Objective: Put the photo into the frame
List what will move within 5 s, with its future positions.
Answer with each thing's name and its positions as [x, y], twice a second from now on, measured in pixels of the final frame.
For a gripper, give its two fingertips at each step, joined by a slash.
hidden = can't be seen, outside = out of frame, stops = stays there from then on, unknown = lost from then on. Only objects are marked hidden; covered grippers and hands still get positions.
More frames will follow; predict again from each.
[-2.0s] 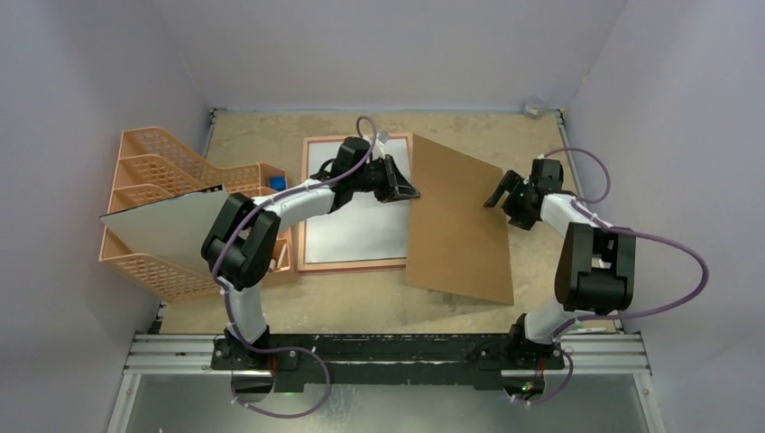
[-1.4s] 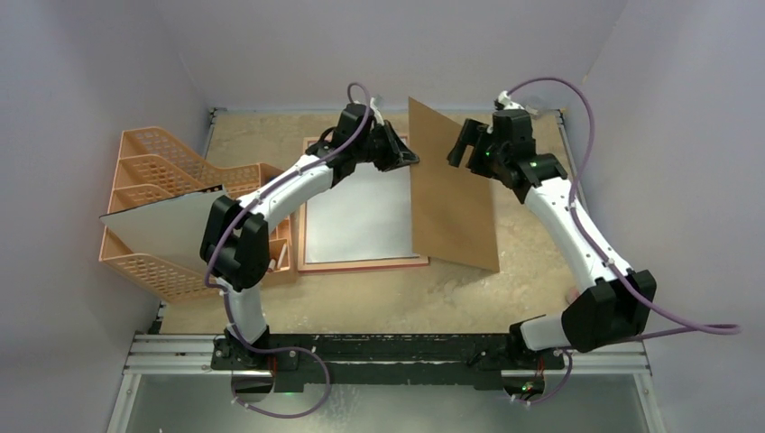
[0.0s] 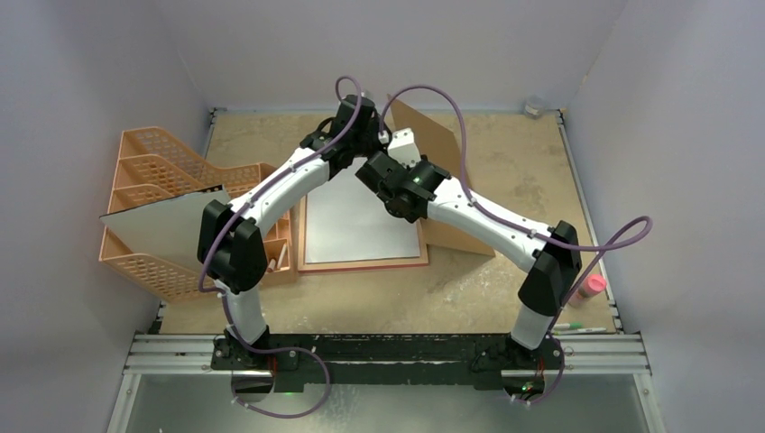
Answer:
brown backing board: [445, 182] [446, 184] [455, 181] [469, 175] [462, 136] [443, 118] [425, 127] [415, 132] [409, 146] [404, 165] [398, 180]
wooden picture frame: [362, 202] [362, 202] [362, 202] [362, 202] [362, 202] [362, 202] [362, 202] [362, 202] [365, 202] [375, 202] [383, 202]
robot's left gripper: [408, 153]/[409, 152] [411, 155]/[412, 153] [400, 151]/[413, 139] [350, 125]/[369, 108] [313, 152]/[334, 137] [277, 180]/[305, 165] [285, 193]/[312, 178] [289, 191]/[313, 177] [295, 198]/[321, 183] [316, 202]/[334, 188] [320, 205]/[333, 194]
robot's right gripper: [418, 191]/[433, 187] [431, 198]/[432, 198] [444, 200]/[444, 200] [454, 180]/[455, 180] [477, 126]/[477, 126] [475, 113]/[475, 113] [456, 129]/[456, 129] [451, 130]/[452, 130] [447, 138]/[447, 138] [441, 170]/[441, 170] [437, 172]/[437, 172]

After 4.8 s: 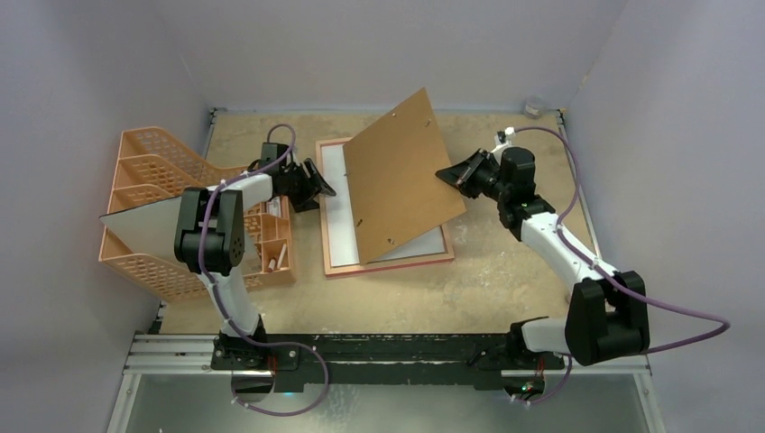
brown backing board: [400, 178] [393, 183] [385, 189] [380, 191] stops
robot's left gripper: [320, 205]/[334, 193] [321, 205]/[329, 198] [318, 205]/[325, 200] [317, 205]/[324, 200] [317, 204]/[323, 199] [316, 204]/[323, 199] [316, 204]/[323, 199] [315, 205]/[322, 200] [315, 205]/[322, 200] [312, 206]/[320, 200] [304, 205]/[323, 194]
robot's right gripper: [439, 172]/[439, 172] [433, 181]/[433, 181] [424, 187]/[425, 187] [417, 194]/[417, 195] [415, 197]/[417, 199] [416, 197]/[418, 198] [417, 196]/[418, 197] [417, 191]/[419, 192] [412, 201]/[416, 203] [403, 202]/[412, 205] [398, 190]/[417, 193]

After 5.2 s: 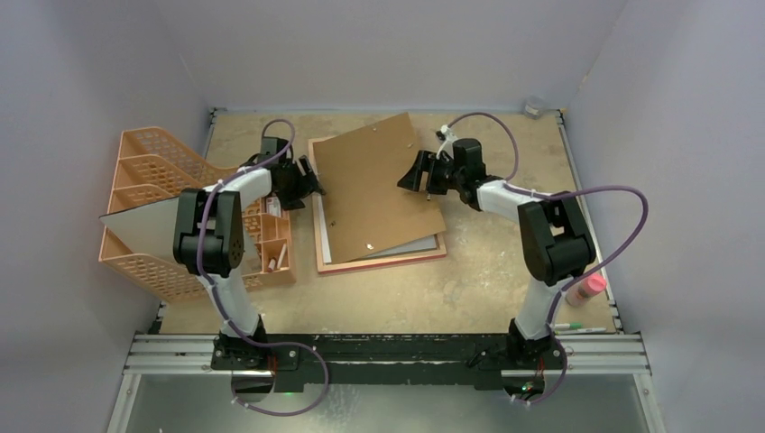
robot's left gripper: [303, 205]/[323, 192] [306, 202]/[326, 190] [310, 199]/[329, 187] [310, 199]/[330, 187] [311, 197]/[329, 185] [313, 195]/[331, 183] [307, 191]/[326, 176] [297, 172]/[317, 156] [300, 176]/[317, 163] stops
robot's right gripper: [398, 184]/[416, 186] [401, 193]/[412, 196] [398, 198]/[408, 201] [398, 194]/[409, 197] [398, 186]/[402, 188] stops

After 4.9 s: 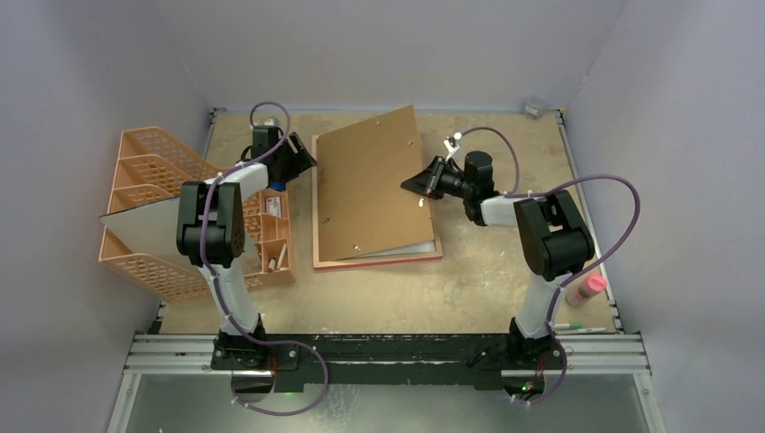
brown backing board: [373, 187] [372, 189] [372, 193] [373, 196] [373, 196] [381, 200] [397, 208] stops
wooden picture frame: [375, 199] [373, 197] [373, 197] [373, 197] [373, 197] [381, 201] [397, 209] stops
robot's left gripper: [298, 174]/[315, 163] [297, 177]/[314, 166] [300, 181]/[317, 169] [302, 186]/[321, 173] [306, 192]/[325, 179] [319, 193]/[337, 184] [337, 201]/[356, 192] [335, 203]/[354, 195] [336, 206]/[355, 198] stops
robot's right gripper: [401, 185]/[402, 185] [398, 186]/[401, 188] [389, 184]/[408, 191] [402, 186]/[429, 193] [409, 189]/[437, 196] [416, 201]/[435, 207] [441, 203]/[463, 212] [440, 188]/[456, 194] [439, 193]/[453, 199] [430, 193]/[444, 199] [447, 188]/[471, 196]

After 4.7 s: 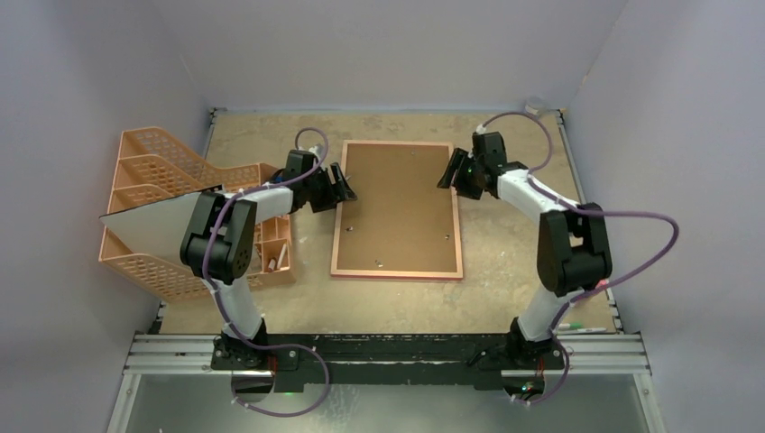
robot's right gripper: [440, 185]/[457, 192] [434, 227]/[460, 232] [440, 234]/[465, 237] [443, 238]/[464, 239] [445, 236]/[462, 237] [450, 235]/[459, 236] [452, 235]/[458, 235] [444, 230]/[464, 232] [419, 222]/[441, 223] [435, 185]/[463, 188] [441, 179]/[464, 183]

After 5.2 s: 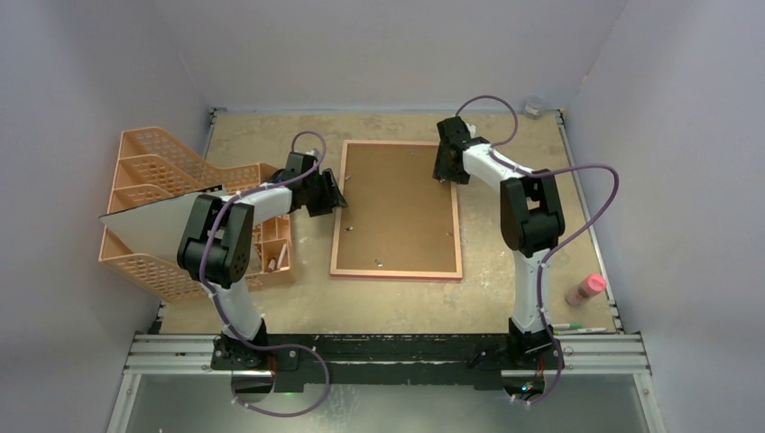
robot's right gripper: [443, 179]/[459, 182] [450, 180]/[457, 180] [446, 178]/[463, 180] [423, 151]/[440, 157] [400, 154]/[411, 160] [401, 150]/[411, 154] [404, 146]/[415, 150] [403, 144]/[414, 147] [399, 141]/[414, 146] [380, 162]/[392, 167] [354, 175]/[362, 179]

